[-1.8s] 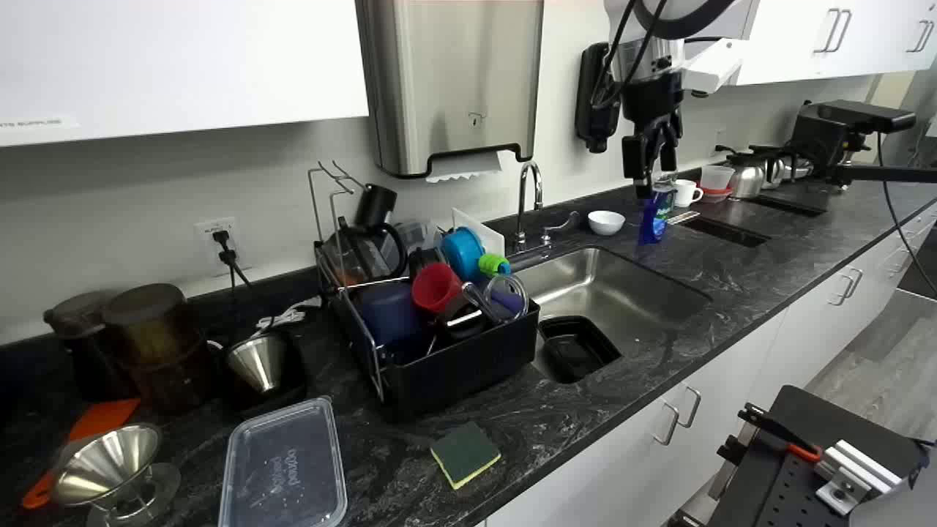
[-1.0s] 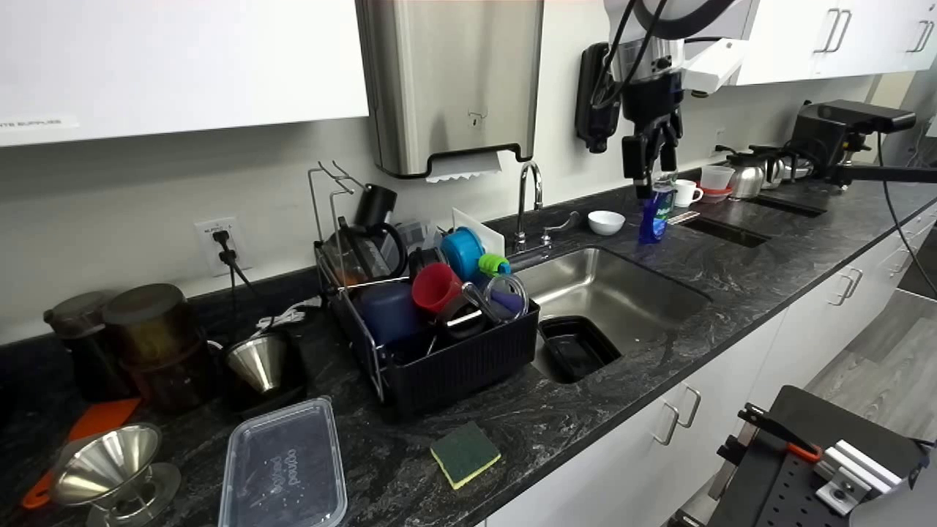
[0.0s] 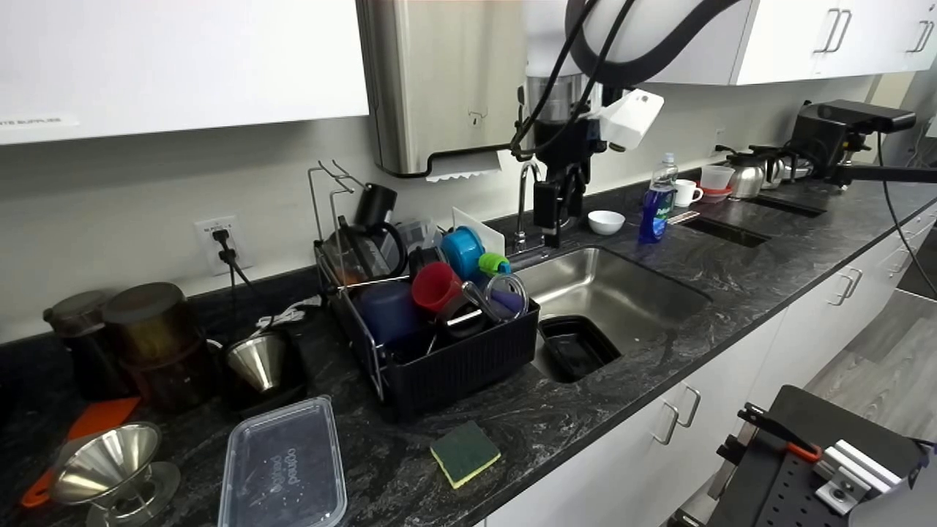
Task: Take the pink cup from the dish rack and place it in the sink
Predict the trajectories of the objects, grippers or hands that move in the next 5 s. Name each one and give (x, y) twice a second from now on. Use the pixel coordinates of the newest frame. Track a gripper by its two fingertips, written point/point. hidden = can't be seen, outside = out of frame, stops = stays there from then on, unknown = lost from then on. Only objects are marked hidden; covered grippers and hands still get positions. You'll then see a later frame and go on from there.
gripper: (572, 215)/(553, 244) (539, 236)/(513, 266) (506, 228)/(471, 256) (491, 232)/(452, 260) (485, 239)/(445, 269) (481, 247)/(443, 278) (474, 250)/(438, 283) (472, 253)/(437, 287) (471, 256)/(442, 285) (463, 266)/(452, 278) (458, 270)/(456, 272)

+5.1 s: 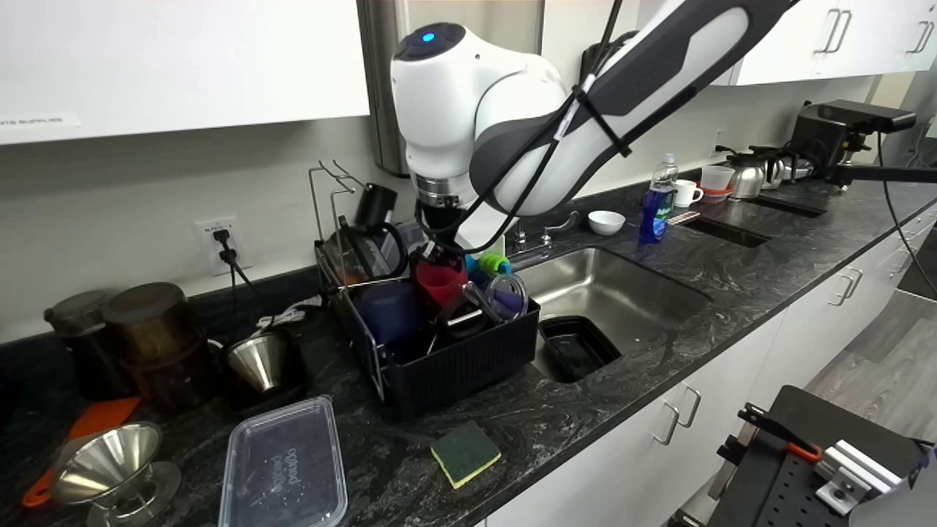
pink plastic cup: (441, 283) (442, 233) (485, 180) (534, 162) (577, 156) (616, 155) (646, 166) (650, 203) (646, 212) (646, 212) (646, 227)
gripper: (456, 265)/(455, 267) (455, 218)/(453, 220) (500, 168)/(498, 169) (550, 152)/(548, 153) (597, 146)/(595, 146) (635, 146)/(633, 147) (665, 157)/(663, 157) (667, 199)/(665, 200) (663, 207)/(661, 207) (663, 207)/(661, 207) (662, 222)/(660, 222)

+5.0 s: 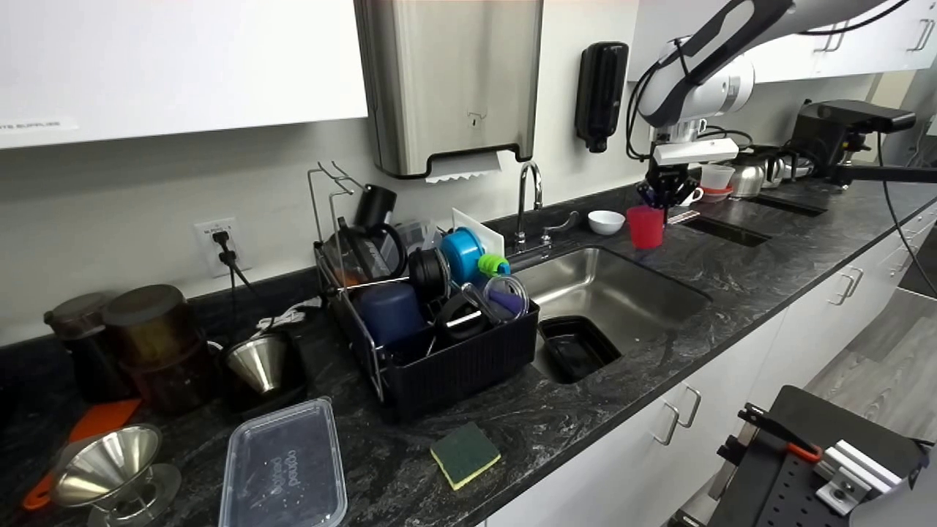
pink plastic cup: (646, 227) (639, 252) (642, 274) (644, 284) (644, 285) (644, 285) (642, 288) (636, 295) (631, 301) (621, 303) (609, 300)
gripper: (662, 222)/(660, 222) (655, 248)/(654, 248) (659, 273)/(658, 273) (661, 281)/(659, 281) (660, 280)/(659, 281) (660, 280)/(659, 280) (660, 280)/(659, 281) (657, 290)/(655, 290) (651, 300)/(649, 300) (636, 300)/(635, 301) (621, 298)/(619, 298)

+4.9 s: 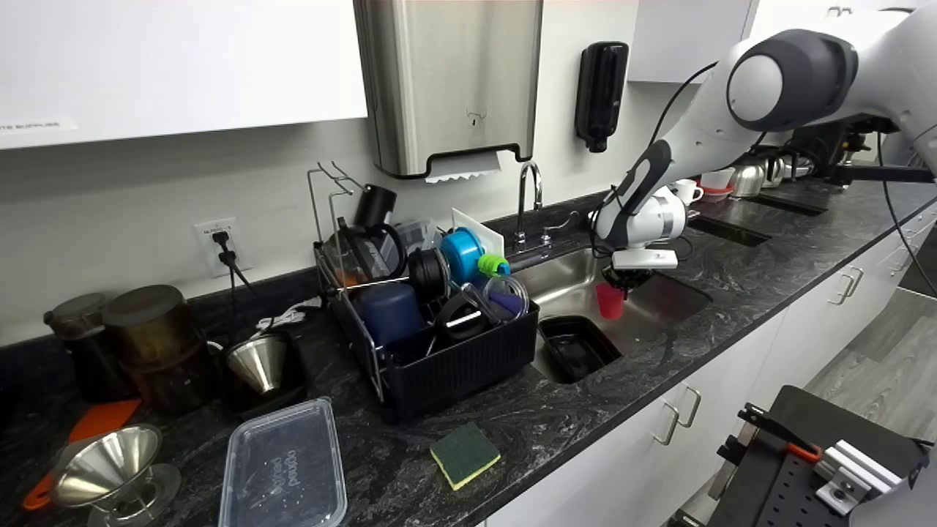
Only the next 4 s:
gripper: (624, 298)/(623, 298) (615, 298)/(613, 298) (612, 295)/(609, 295) (620, 293)/(600, 293) (626, 290)/(596, 291) (632, 280)/(601, 282) (657, 262)/(624, 268) (695, 267)/(660, 279) (711, 283)/(674, 296)

